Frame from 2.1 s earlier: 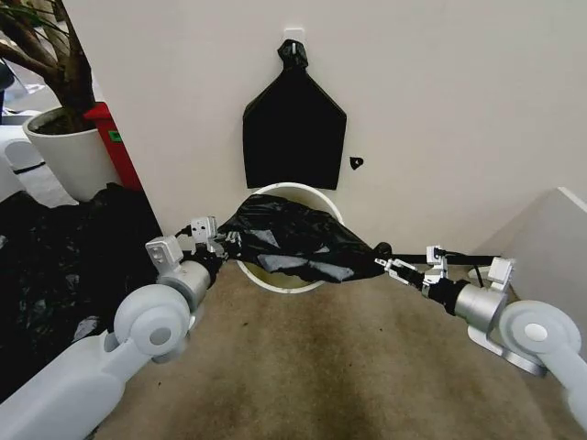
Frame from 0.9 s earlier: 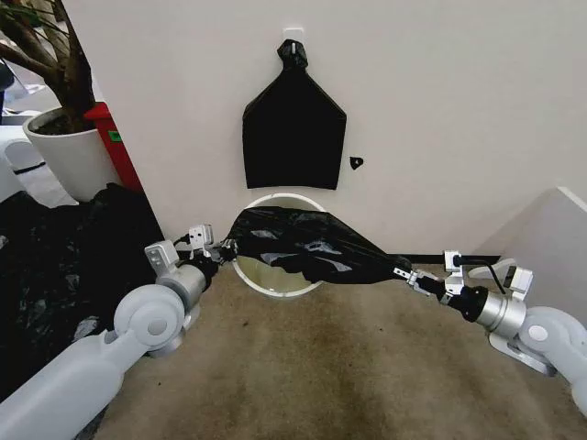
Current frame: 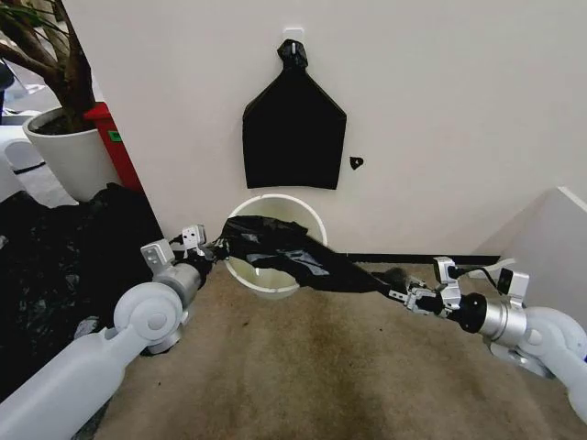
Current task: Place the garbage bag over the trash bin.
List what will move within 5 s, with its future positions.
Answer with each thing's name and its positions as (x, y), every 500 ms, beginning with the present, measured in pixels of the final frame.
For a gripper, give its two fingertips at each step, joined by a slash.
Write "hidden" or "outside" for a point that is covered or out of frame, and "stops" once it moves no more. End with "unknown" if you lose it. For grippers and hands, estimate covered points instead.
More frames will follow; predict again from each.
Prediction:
black garbage bag: (298, 255) (298, 259) (298, 262) (298, 263) (299, 262) (303, 260) (309, 253) (315, 253) (328, 246) (341, 239) (349, 245)
white trash bin: (275, 246) (276, 248) (277, 249) (282, 249) (288, 248) (295, 243) (303, 238) (305, 239) (310, 249) (316, 261) (326, 268)
robot's left gripper: (227, 235)/(229, 234) (222, 233)/(223, 232) (226, 235)/(228, 235) (227, 238)/(229, 238) (238, 229)/(239, 229) (248, 222)/(250, 222) (255, 216)/(257, 216) (261, 215)/(263, 215) (265, 220)/(267, 221) (273, 224)/(274, 225) (287, 224)/(289, 225)
robot's right gripper: (372, 271)/(373, 281) (371, 287)/(376, 305) (380, 241)/(363, 257) (354, 219)/(323, 239) (319, 244)/(289, 266) (311, 245)/(289, 255) (320, 244)/(306, 252) (322, 237)/(322, 237) (346, 207)/(346, 207) (354, 178)/(354, 178) (356, 196)/(356, 197)

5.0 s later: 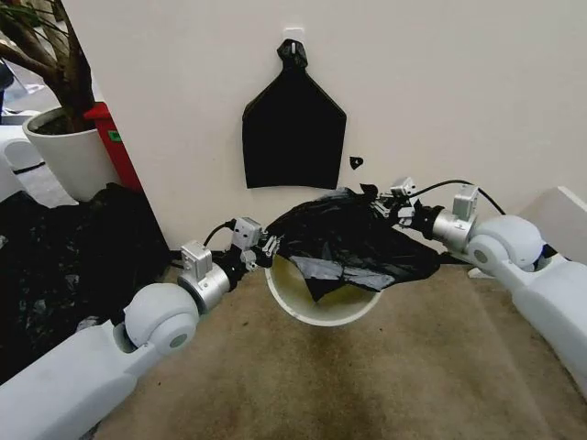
black garbage bag: (349, 245) (349, 244) (337, 233) (316, 228) (308, 225) (309, 222) (308, 214) (306, 207) (302, 204) (297, 201) (317, 199)
white trash bin: (326, 268) (329, 264) (327, 252) (310, 245) (302, 240) (301, 237) (304, 222) (306, 209) (301, 206) (297, 203) (317, 202)
robot's left gripper: (287, 224)/(289, 225) (291, 219)/(293, 221) (279, 213)/(280, 214) (263, 215)/(264, 215) (257, 211)/(258, 212) (257, 208)/(259, 208) (254, 197)/(256, 197) (252, 189)/(253, 189) (254, 183)/(255, 182) (243, 189)/(245, 188) (266, 187)/(268, 187)
robot's right gripper: (356, 196)/(356, 197) (361, 210)/(361, 210) (378, 199)/(374, 203) (413, 176)/(394, 171) (399, 215)/(375, 199) (399, 244)/(375, 226) (402, 265)/(379, 247) (385, 280)/(361, 264) (359, 291)/(331, 277) (385, 240)/(353, 236) (363, 225)/(330, 245)

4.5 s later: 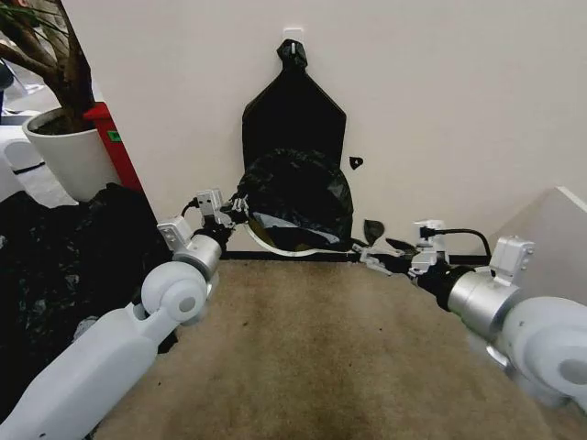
black garbage bag: (297, 201) (317, 199) (335, 197) (341, 198) (352, 201) (360, 203) (356, 201) (344, 195) (317, 200) (327, 219) (352, 228)
white trash bin: (297, 203) (317, 202) (335, 201) (341, 199) (353, 198) (362, 197) (357, 195) (345, 192) (318, 200) (327, 219) (352, 227)
robot's left gripper: (243, 189)/(245, 188) (266, 187)/(268, 187) (282, 181)/(284, 181) (289, 179)/(290, 179) (296, 178)/(298, 178) (307, 179)/(308, 179) (300, 181)/(301, 180) (288, 177)/(289, 176) (267, 181)/(268, 180) (271, 197)/(272, 196) (320, 199)/(322, 199)
robot's right gripper: (385, 240)/(353, 236) (363, 225)/(330, 245) (360, 232)/(346, 240) (354, 237)/(354, 238) (325, 267)/(325, 267) (339, 276)/(339, 276) (347, 278)/(347, 278) (357, 283)/(347, 288) (377, 274)/(349, 286) (390, 220)/(353, 226) (375, 233)/(361, 229)

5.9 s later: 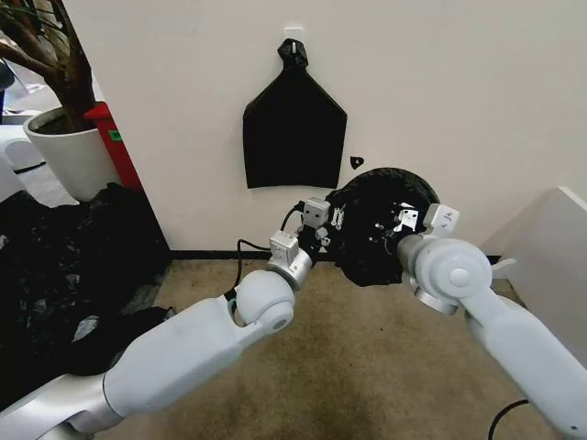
black garbage bag: (385, 226) (401, 234) (414, 239) (417, 243) (423, 246) (417, 239) (413, 232) (416, 235) (415, 242) (403, 246) (386, 246)
white trash bin: (386, 225) (403, 232) (415, 237) (419, 242) (424, 245) (418, 238) (413, 231) (417, 234) (416, 241) (404, 245) (387, 245)
robot's left gripper: (341, 193)/(343, 194) (356, 196)/(358, 197) (363, 200)/(365, 201) (366, 202)/(368, 203) (372, 203)/(374, 203) (360, 199)/(362, 199) (359, 194)/(361, 194) (360, 192)/(362, 192) (360, 205)/(362, 206) (335, 208)/(337, 209) (312, 209)/(314, 210)
robot's right gripper: (371, 227)/(371, 227) (373, 224)/(373, 224) (374, 225)/(374, 225) (375, 228)/(375, 228) (376, 230)/(375, 230) (374, 228)/(374, 228) (373, 232)/(373, 232) (374, 230)/(374, 230) (371, 227)/(371, 227) (361, 226)/(361, 226) (333, 226)/(333, 226)

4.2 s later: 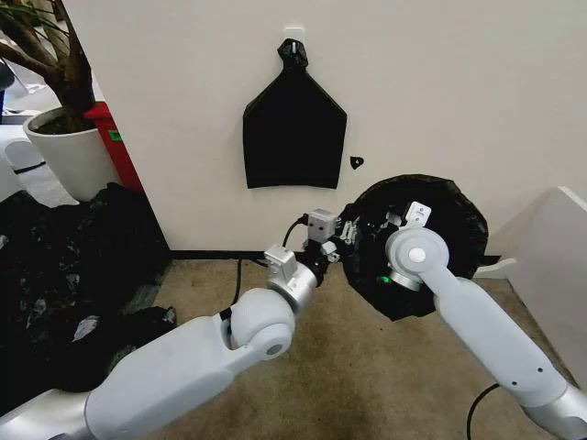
black garbage bag: (414, 246) (397, 246) (380, 246) (365, 246) (362, 242) (359, 239) (358, 239) (363, 241) (364, 240) (345, 223) (318, 220)
white trash bin: (415, 245) (398, 245) (381, 245) (366, 245) (363, 241) (360, 238) (359, 238) (364, 240) (365, 239) (347, 223) (320, 220)
robot's left gripper: (355, 206)/(357, 207) (320, 209)/(322, 209) (314, 209)/(315, 210) (309, 208)/(311, 209) (307, 202)/(309, 203) (306, 204)/(308, 205) (304, 201)/(306, 202) (312, 204)/(314, 205) (317, 206)/(319, 207) (292, 192)/(294, 192) (259, 193)/(261, 193)
robot's right gripper: (369, 228)/(369, 228) (341, 224)/(340, 224) (332, 228)/(332, 228) (330, 225)/(330, 225) (342, 236)/(342, 236) (332, 231)/(332, 231) (323, 240)/(323, 240) (321, 224)/(321, 224) (322, 224)/(322, 223) (318, 217)/(318, 217) (333, 192)/(333, 192)

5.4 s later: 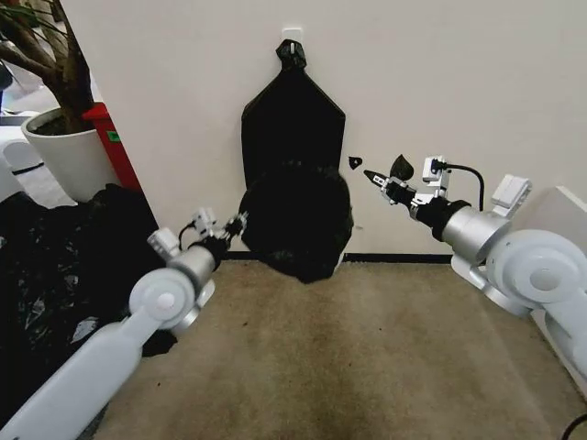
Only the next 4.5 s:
black garbage bag: (297, 221) (293, 218) (288, 215) (295, 215) (300, 215) (298, 214) (293, 213) (296, 236) (300, 260) (304, 279)
white trash bin: (299, 221) (298, 223) (297, 225) (305, 226) (311, 226) (309, 223) (302, 220) (303, 241) (304, 261) (305, 278)
robot's left gripper: (248, 207)/(249, 206) (226, 219)/(227, 218) (240, 222)/(240, 221) (250, 225)/(251, 223) (255, 224)/(256, 222) (258, 222)/(258, 220) (246, 215)/(247, 213) (246, 218)/(247, 217) (257, 232)/(258, 232) (266, 231)/(266, 231)
robot's right gripper: (368, 170)/(368, 170) (372, 212)/(365, 206) (348, 266)/(336, 255) (348, 272)/(330, 255) (350, 279)/(332, 262) (356, 286)/(336, 269) (357, 276)/(337, 261) (414, 220)/(404, 201) (395, 229)/(382, 218) (385, 239)/(369, 232)

